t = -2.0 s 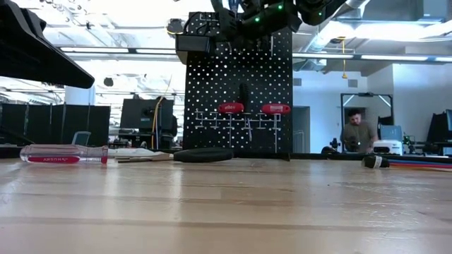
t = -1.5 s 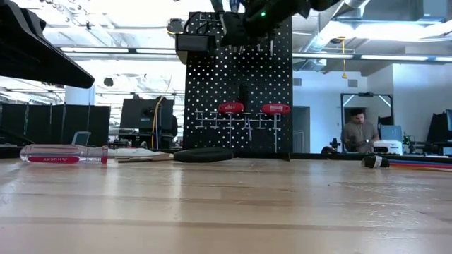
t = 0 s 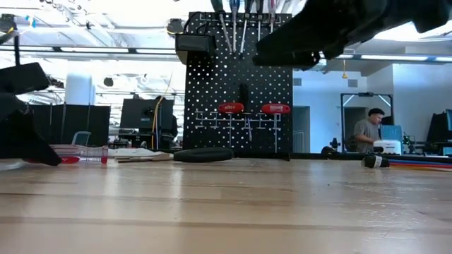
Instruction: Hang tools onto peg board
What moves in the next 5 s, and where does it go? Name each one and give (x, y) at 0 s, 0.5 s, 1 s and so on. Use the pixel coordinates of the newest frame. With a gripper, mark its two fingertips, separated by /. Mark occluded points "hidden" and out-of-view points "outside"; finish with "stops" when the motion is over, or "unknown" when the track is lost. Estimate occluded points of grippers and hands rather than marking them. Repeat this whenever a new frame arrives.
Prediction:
clear and red screwdriver: (92, 155) (92, 155) (86, 147) (87, 119) (99, 114) (141, 105) hidden hidden hidden hidden hidden
robot's left gripper: (52, 154)/(56, 159) (52, 158)/(48, 160) (24, 136)/(9, 136) (40, 113)/(26, 111) (59, 111)/(42, 112) (59, 88)/(44, 87) (76, 67)/(61, 58) (80, 69)/(69, 62) stops
robot's right gripper: (241, 64)/(240, 73) (229, 82)/(227, 89) (181, 115)/(184, 111) (162, 161)/(163, 156) (168, 155)/(168, 155) (178, 103)/(178, 103) (203, 8)/(203, 9) (207, 3)/(208, 4) (197, 15)/(197, 16) (199, 11)/(200, 12) (202, 26)/(203, 26)

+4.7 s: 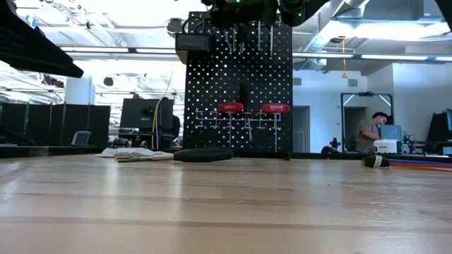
black-handled screwdriver: (184, 155) (184, 155) (184, 155) (184, 155) (184, 155) (184, 155) (184, 155) (182, 149) (177, 133) (173, 117) (176, 99)
robot's left gripper: (80, 70)/(69, 62) (80, 70)/(69, 62) (80, 70)/(69, 62) (80, 70)/(69, 62) (80, 71)/(69, 62) (97, 99)/(90, 99) (141, 128)/(139, 138) (145, 148)/(143, 156) (145, 161)/(145, 162) (138, 131)/(138, 131) (162, 86)/(162, 86)
robot's right gripper: (202, 16)/(202, 17) (201, 29)/(203, 30) (197, 30)/(205, 37) (204, 18)/(216, 26) (206, 3)/(216, 8) (216, 105)/(218, 102) (217, 142)/(226, 138) (211, 136)/(220, 133) (211, 132)/(220, 128) (225, 116)/(234, 112) (211, 56)/(216, 70)

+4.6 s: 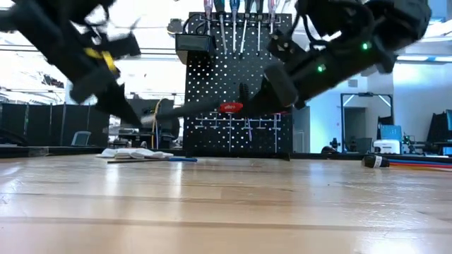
black-handled screwdriver: (172, 114) (177, 95) (182, 76) (197, 56) (220, 50) (225, 65) (224, 71) (226, 73) (229, 83) (216, 92) (193, 98)
robot's left gripper: (139, 119)/(139, 120) (165, 86)/(165, 86) (167, 84)/(168, 84) (153, 97)/(154, 98) (134, 108)/(136, 111) (135, 107)/(137, 110) (135, 107)/(137, 110) (135, 107)/(137, 109) (135, 107)/(137, 109) (135, 107)/(137, 109) (131, 111)/(131, 114)
robot's right gripper: (227, 118)/(237, 117) (212, 42)/(216, 58) (204, 39)/(207, 47) (208, 24)/(214, 28) (219, 23)/(225, 25) (215, 46)/(221, 48) (214, 44)/(219, 45) (218, 54)/(223, 56) (217, 56)/(224, 58) (218, 54)/(222, 55) (225, 57)/(226, 58)

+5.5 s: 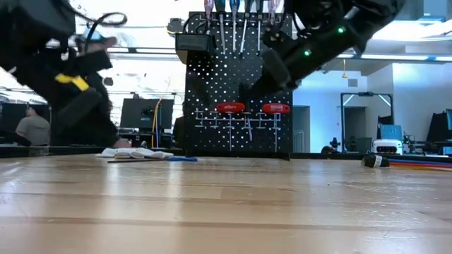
black-handled screwdriver: (206, 99) (206, 99) (206, 99) (206, 99) (207, 97) (213, 88) (218, 84) (218, 89) (216, 101) (215, 107) (215, 107)
robot's left gripper: (115, 122)/(116, 124) (134, 96)/(135, 94) (130, 113)/(131, 111) (130, 115)/(131, 113) (129, 115)/(131, 114) (129, 116)/(130, 114) (129, 116)/(130, 114) (129, 116)/(130, 114) (129, 115)/(131, 114) (127, 117)/(128, 116) (126, 136)/(129, 135)
robot's right gripper: (235, 99)/(236, 99) (236, 100)/(237, 100) (237, 104)/(247, 108) (192, 93)/(203, 79) (178, 93)/(186, 82) (195, 65)/(201, 62) (203, 64)/(208, 65) (205, 65)/(210, 66) (205, 68)/(216, 71) (204, 68)/(212, 67) (206, 80)/(210, 80)

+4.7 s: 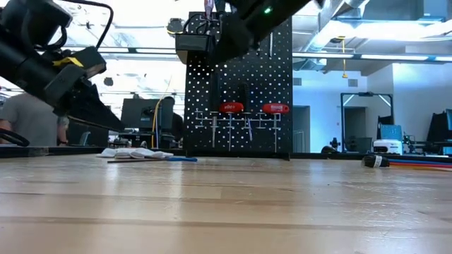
blue T-handle hex key: (154, 160) (154, 160) (167, 161) (157, 162) (161, 140) (194, 161) (175, 163) (157, 166) (155, 165) (147, 154) (151, 149)
robot's left gripper: (122, 122)/(122, 121) (136, 143)/(140, 144) (153, 170)/(154, 170) (152, 163)/(152, 163) (154, 135)/(154, 135) (166, 107)/(166, 107) (163, 110)/(163, 110) (179, 167)/(179, 170) (176, 170)/(176, 170) (181, 145)/(181, 146) (184, 131)/(184, 131)
robot's right gripper: (201, 67)/(206, 65) (210, 77)/(212, 78) (207, 78)/(211, 79) (219, 103)/(224, 103) (219, 104)/(224, 104) (221, 117)/(228, 123) (221, 119)/(228, 128) (221, 119)/(228, 127) (223, 120)/(228, 127) (220, 127)/(225, 133) (183, 139)/(192, 150)

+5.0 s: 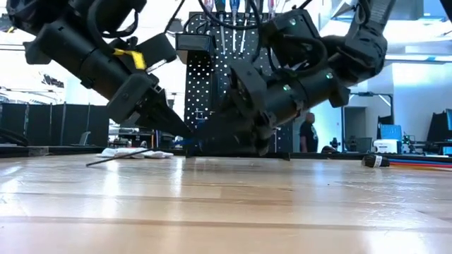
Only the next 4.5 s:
blue T-handle hex key: (151, 149) (143, 147) (134, 153) (147, 164) (154, 170) (155, 169) (157, 167) (159, 165) (168, 164) (174, 164)
robot's left gripper: (184, 131)/(184, 131) (184, 126)/(184, 126) (185, 127)/(185, 127) (184, 129)/(184, 129) (180, 134)/(180, 134) (162, 159)/(162, 159) (171, 172)/(171, 172) (161, 146)/(161, 146) (169, 164)/(163, 172) (172, 152)/(165, 158)
robot's right gripper: (183, 139)/(192, 150) (182, 136)/(186, 141) (181, 135)/(185, 141) (184, 144)/(194, 155) (195, 159)/(199, 162) (195, 163)/(203, 171) (196, 162)/(202, 173) (194, 159)/(199, 170) stops

